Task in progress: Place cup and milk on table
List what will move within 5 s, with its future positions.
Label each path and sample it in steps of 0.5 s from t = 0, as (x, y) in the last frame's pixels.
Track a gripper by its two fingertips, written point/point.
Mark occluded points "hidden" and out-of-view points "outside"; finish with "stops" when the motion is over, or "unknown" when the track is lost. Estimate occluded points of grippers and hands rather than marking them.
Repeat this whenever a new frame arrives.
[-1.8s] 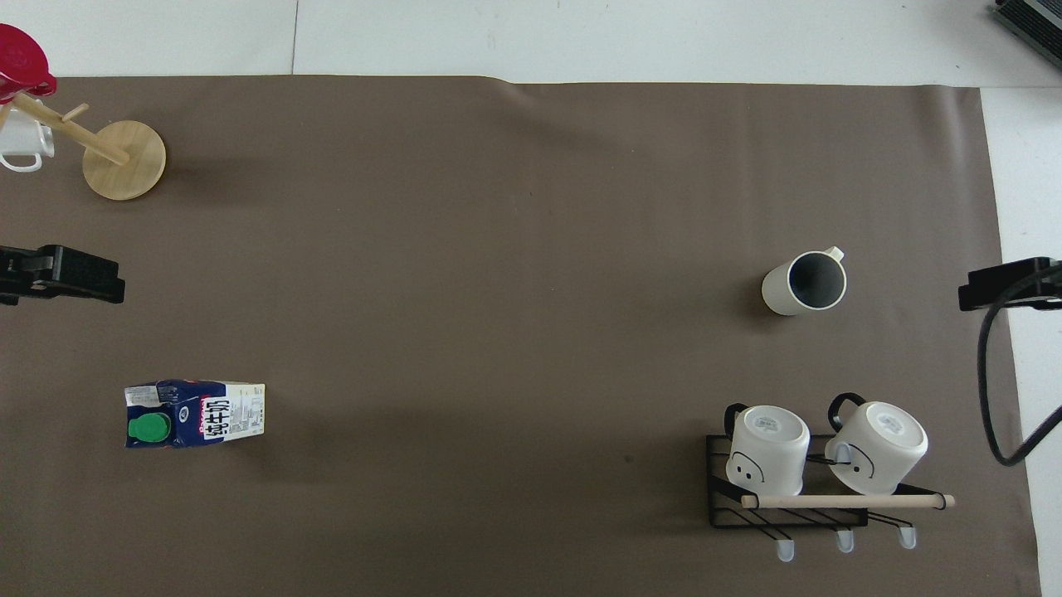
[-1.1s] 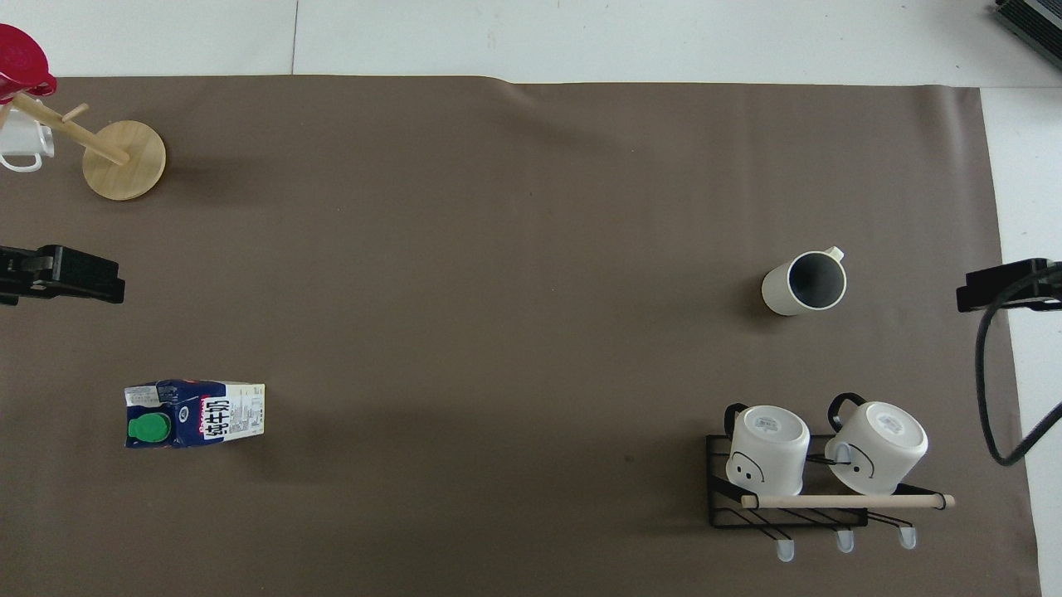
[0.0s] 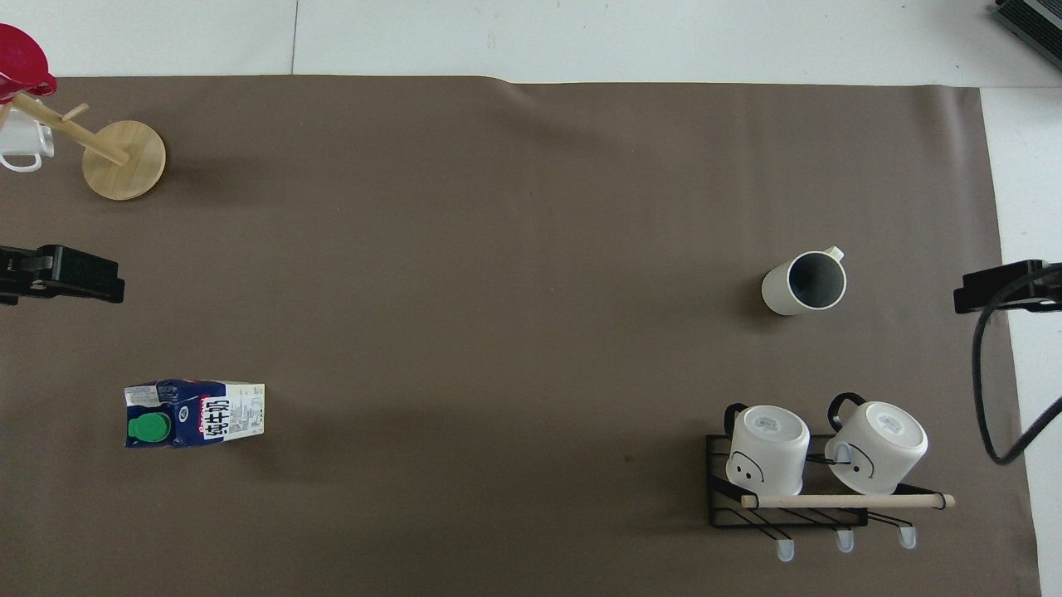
white cup with dark interior: (805, 282) (805, 282) (805, 282) (805, 282) (805, 282) (805, 282) (805, 282) (805, 282) (805, 282) (805, 282) (748, 286)
robot's left gripper: (109, 289)/(9, 292) (109, 289)/(9, 292) (109, 289)/(9, 292) (108, 289)/(9, 292) (100, 289)/outside (119, 362)/(20, 366) (140, 413)/(47, 415) (146, 422)/(60, 425) (162, 420)/(80, 423) (171, 412)/(91, 415) (185, 413)/(106, 414)
robot's right gripper: outside/(965, 300) outside/(964, 301) outside/(961, 303) (984, 284)/(894, 284) (887, 274)/(812, 276) (826, 270)/(763, 274) (820, 288)/(760, 291) (805, 288)/(768, 290) (784, 284)/(781, 284) (786, 266)/(783, 266) (737, 276)/(734, 276)

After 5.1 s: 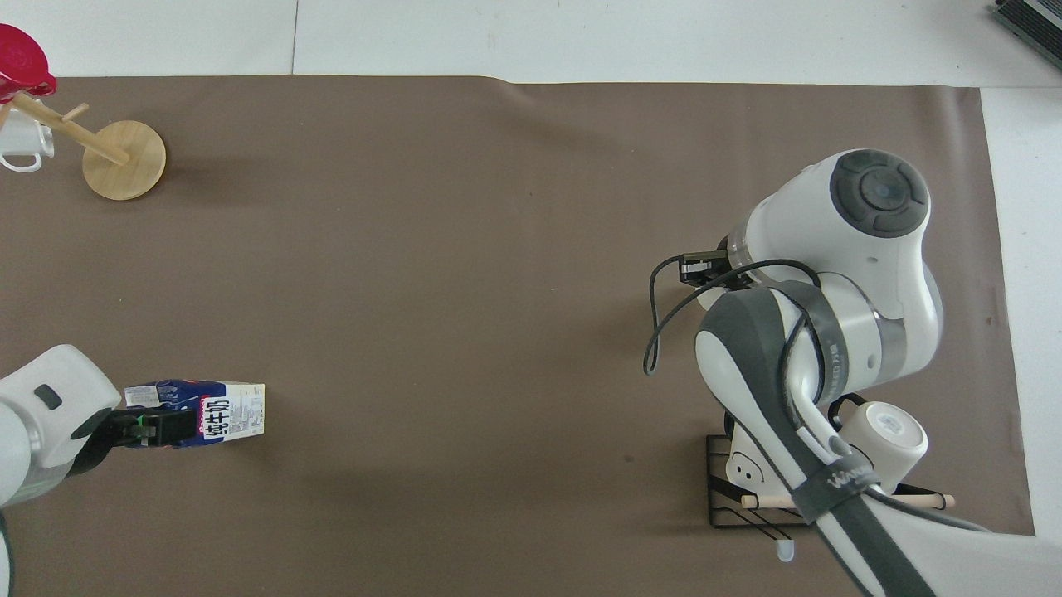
white cup with dark interior: (735, 287) (661, 315) hidden hidden hidden hidden hidden hidden (568, 353) stops
blue milk carton with green cap: (194, 413) (194, 413) (194, 413) (194, 413) (194, 413) (198, 413) (197, 412) (190, 403) (186, 382) (234, 360) (269, 355)
robot's left gripper: (186, 414)/(107, 415) (188, 413)/(110, 411) (196, 416)/(122, 407) (201, 421)/(127, 411) (200, 421)/(129, 411) (195, 419)/(141, 411) (192, 418)/(145, 411) (183, 409)/(138, 402) (179, 386)/(130, 381) (246, 359)/(197, 359) (340, 361)/(295, 365)
robot's right gripper: (719, 281)/(716, 281) (638, 309)/(636, 309) (593, 328)/(590, 328) (559, 344)/(556, 344) (545, 355)/(543, 355) (547, 352)/(545, 352) (558, 353)/(537, 352) (578, 332)/(514, 329) (646, 322)/(575, 316) (744, 307)/(670, 302) (858, 289)/(779, 282)

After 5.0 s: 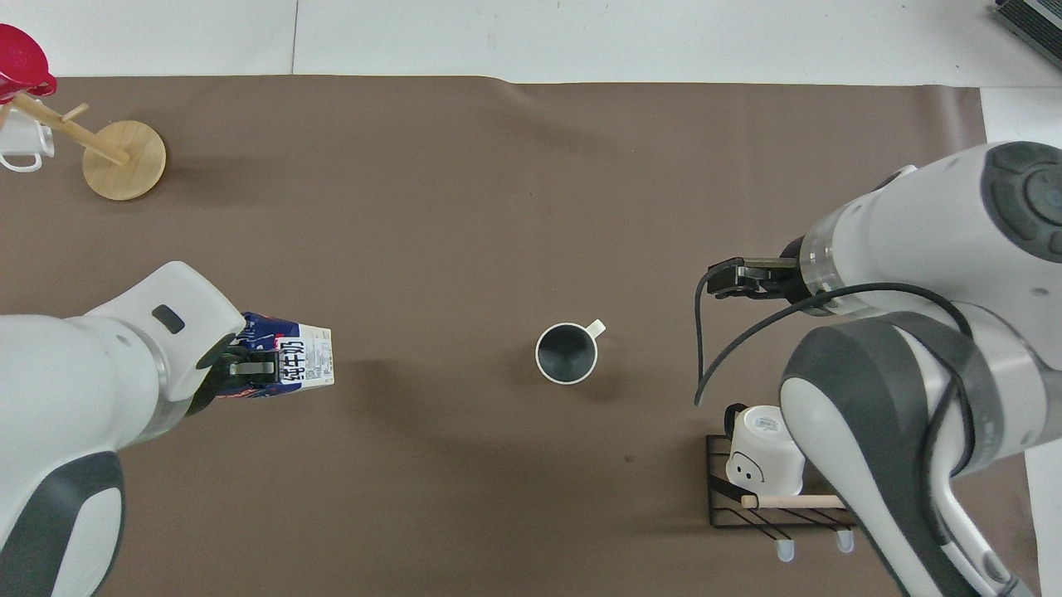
blue milk carton with green cap: (261, 355) (350, 360) (421, 358) (444, 354) stops
robot's left gripper: (328, 361)/(283, 365) (411, 359)/(368, 364) (441, 345)/(401, 351) (453, 347)/(413, 352) (455, 347)/(411, 353) (474, 349)/(407, 358) (472, 337)/(397, 349) (426, 324)/(343, 331) (274, 295)/(181, 294) (166, 290)/(69, 279) (162, 301)/(69, 291)
robot's right gripper: (850, 289)/(770, 283) (953, 296)/(869, 289) (1012, 294)/(921, 284) outside/(981, 293) outside/(974, 308) stops

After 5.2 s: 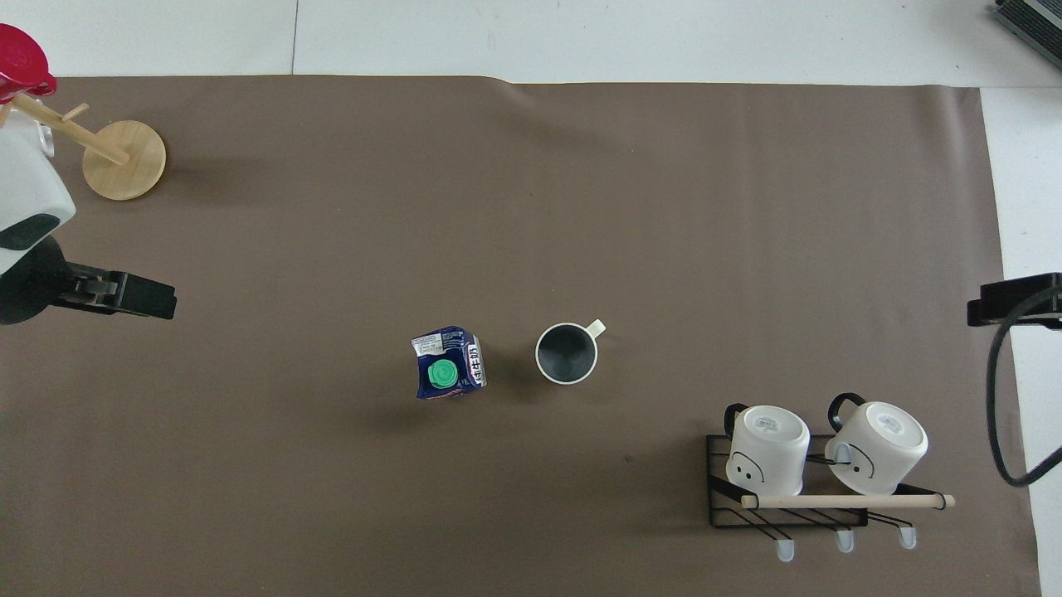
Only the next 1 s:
robot's left gripper: (162, 304)/(69, 294) (143, 308)/(49, 301) (141, 312)/(46, 304)

